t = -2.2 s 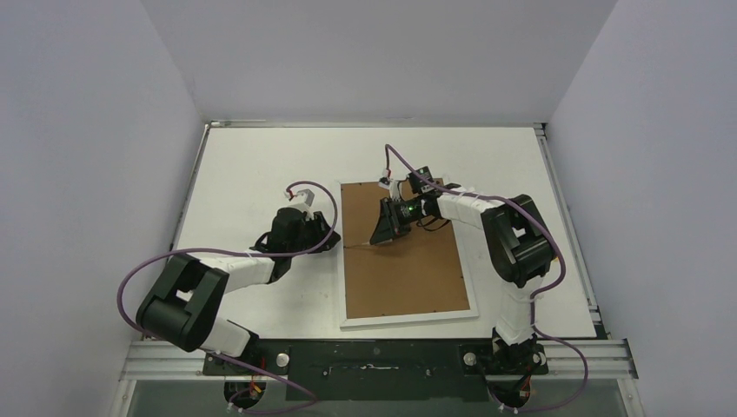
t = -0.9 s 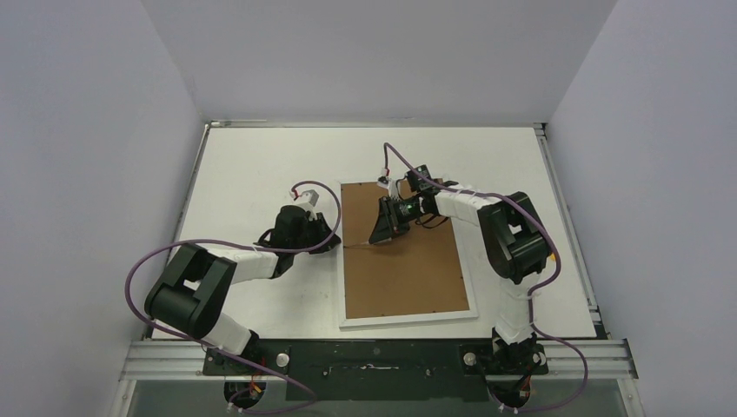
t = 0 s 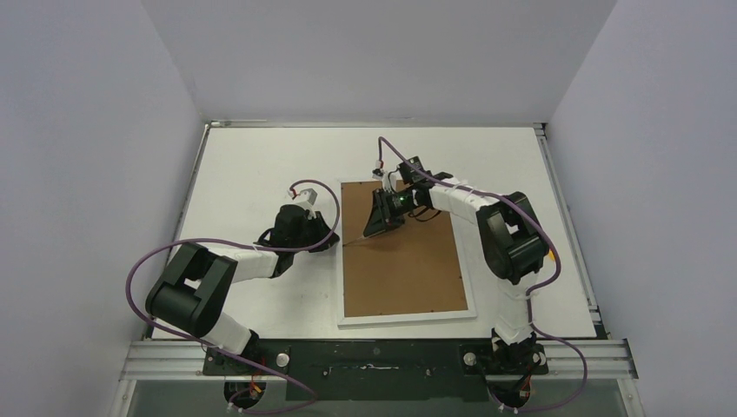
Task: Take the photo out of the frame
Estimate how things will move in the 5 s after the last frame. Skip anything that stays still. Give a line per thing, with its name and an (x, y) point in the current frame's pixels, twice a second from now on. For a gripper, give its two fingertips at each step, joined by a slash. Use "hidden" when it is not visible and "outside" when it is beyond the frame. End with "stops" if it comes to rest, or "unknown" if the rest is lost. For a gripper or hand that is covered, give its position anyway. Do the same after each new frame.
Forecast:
thin clear-handled screwdriver: (364, 237) (358, 229) (353, 228) (348, 227) (351, 228) (368, 232) (371, 237) (370, 242) (366, 241) stops
robot's left gripper: (337, 238)/(339, 237) (337, 238)/(339, 237) (337, 238)/(339, 237) (337, 237)/(339, 237) (337, 237)/(339, 237) (337, 237)/(339, 237) (336, 238)/(339, 238) (335, 236)/(355, 241) (352, 239)/(367, 249) (346, 238)/(354, 240) (345, 241)/(352, 243)
robot's right gripper: (363, 235)/(367, 235) (354, 225)/(358, 225) (341, 219)/(346, 218) (336, 217)/(342, 217) (334, 221)/(341, 220) (345, 225)/(350, 225) (384, 205)/(387, 207) (368, 211)/(372, 212) (355, 215)/(359, 215) (356, 222)/(361, 222) (362, 228)/(366, 228)

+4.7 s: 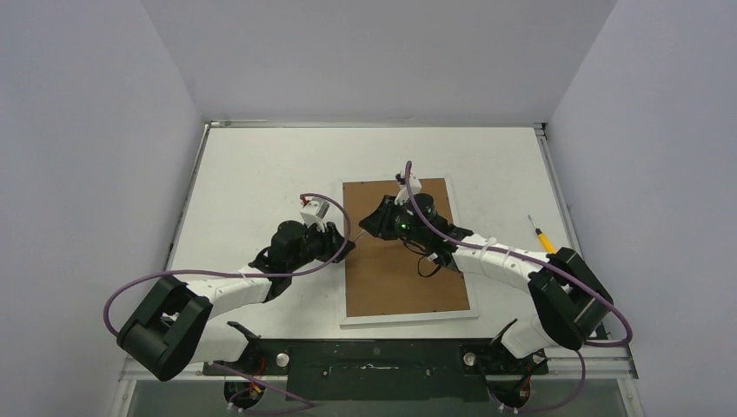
thin clear-handled screwdriver: (362, 235) (362, 239) (362, 242) (362, 249) (362, 253) (363, 255) (363, 261) (364, 274) (364, 282) hidden hidden
robot's left gripper: (345, 240)/(353, 242) (343, 242)/(350, 244) (340, 247)/(348, 249) (338, 252)/(346, 254) (336, 254)/(344, 257) (335, 255)/(343, 257) (320, 242)/(337, 244) (310, 230)/(333, 231) (307, 229)/(329, 228) (308, 229)/(330, 228) (333, 234)/(353, 235)
robot's right gripper: (360, 224)/(364, 224) (361, 232)/(365, 232) (359, 240)/(363, 240) (358, 247)/(361, 247) (357, 252)/(360, 251) (357, 255)/(360, 254) (359, 272)/(362, 271) (372, 255)/(375, 255) (366, 286)/(379, 276) (366, 285)/(370, 281) (378, 254)/(382, 252)

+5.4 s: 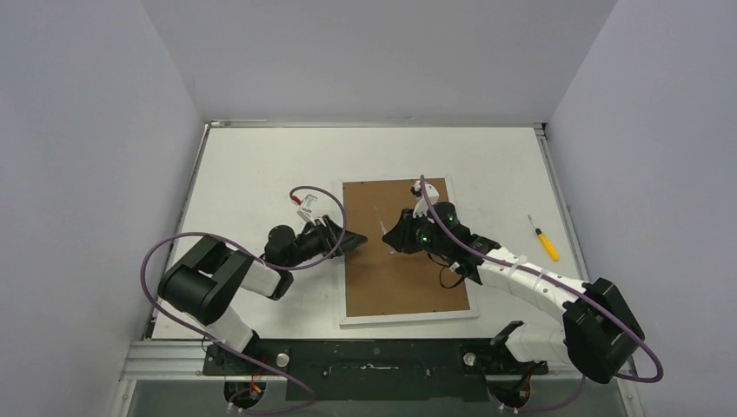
thin clear-handled screwdriver: (386, 234) (378, 211) (372, 210) (369, 219) (365, 229) (362, 239) (351, 228) (344, 220) (344, 219) (365, 219) (385, 220)
robot's left gripper: (358, 238)/(366, 237) (371, 232)/(378, 234) (373, 236)/(379, 237) (354, 226)/(368, 229) (349, 222)/(357, 221) (356, 220)/(357, 219) (341, 207)/(342, 207) (335, 203)/(336, 202) (334, 203)/(335, 202) (298, 215)/(318, 202) (296, 229)/(324, 216)
robot's right gripper: (384, 238)/(388, 237) (377, 220)/(380, 220) (373, 223)/(376, 222) (372, 231)/(375, 230) (366, 247)/(368, 245) (360, 253)/(370, 245) (349, 242)/(357, 239) (351, 227)/(354, 229) (346, 221)/(347, 222) (371, 218)/(374, 218) (385, 220)/(389, 221)

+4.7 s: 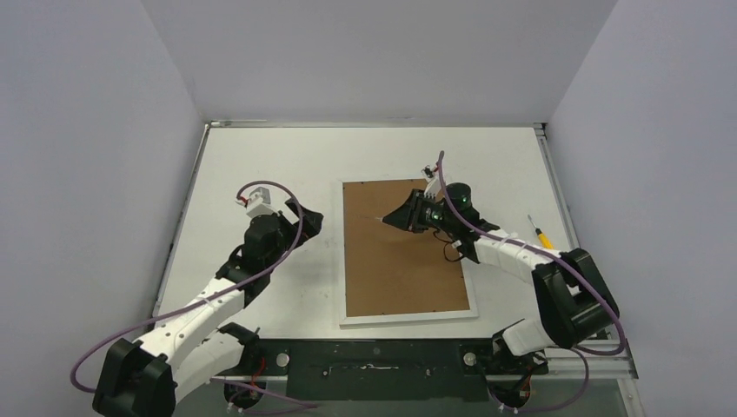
thin clear-handled screwdriver: (382, 219) (387, 220) (390, 220) (391, 216) (387, 202) (392, 194) (387, 187) (383, 184) stops
robot's left gripper: (295, 228)/(320, 214) (307, 224)/(335, 215) (324, 211)/(345, 207) (331, 214)/(345, 212) (341, 215)/(346, 216) (345, 212)/(349, 213) (340, 208)/(353, 207) (337, 186)/(344, 184) (339, 182)/(346, 180) stops
robot's right gripper: (384, 219)/(388, 219) (386, 221)/(389, 221) (390, 223)/(393, 220) (392, 217)/(396, 212) (390, 203)/(393, 198) (392, 195)/(394, 190) (387, 187)/(389, 183) (383, 186)/(384, 183) stops

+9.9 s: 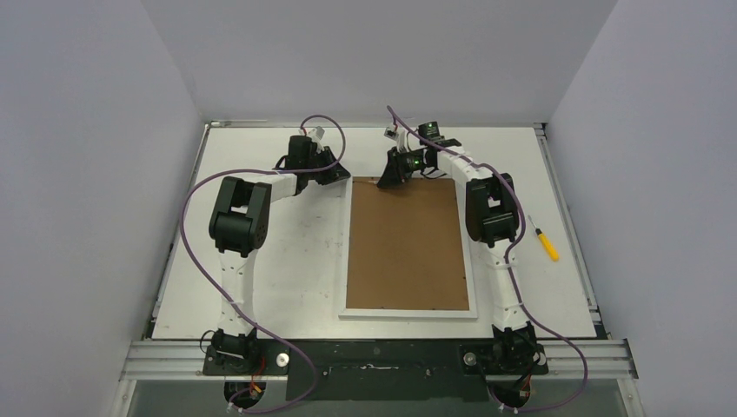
thin clear-handled screwdriver: (375, 183) (375, 184) (376, 186) (376, 188) (377, 191) (377, 193) (378, 195) (379, 198) (385, 209) (388, 224) (385, 237)
robot's left gripper: (347, 176)/(349, 175) (347, 177)/(350, 176) (346, 191)/(349, 190) (333, 183)/(354, 179) (328, 182)/(351, 175) (332, 190)/(354, 181) (339, 194)/(360, 186) (348, 202)/(368, 195) (331, 208)/(355, 204) (338, 222)/(358, 238) (359, 235)/(372, 261)
robot's right gripper: (377, 186)/(379, 184) (376, 186)/(378, 185) (375, 185)/(377, 183) (376, 171)/(379, 167) (380, 196)/(383, 193) (379, 196)/(381, 192) (380, 198)/(382, 194) (381, 198)/(383, 194) (386, 208)/(388, 205) (394, 228)/(398, 227) (389, 249)/(391, 249)

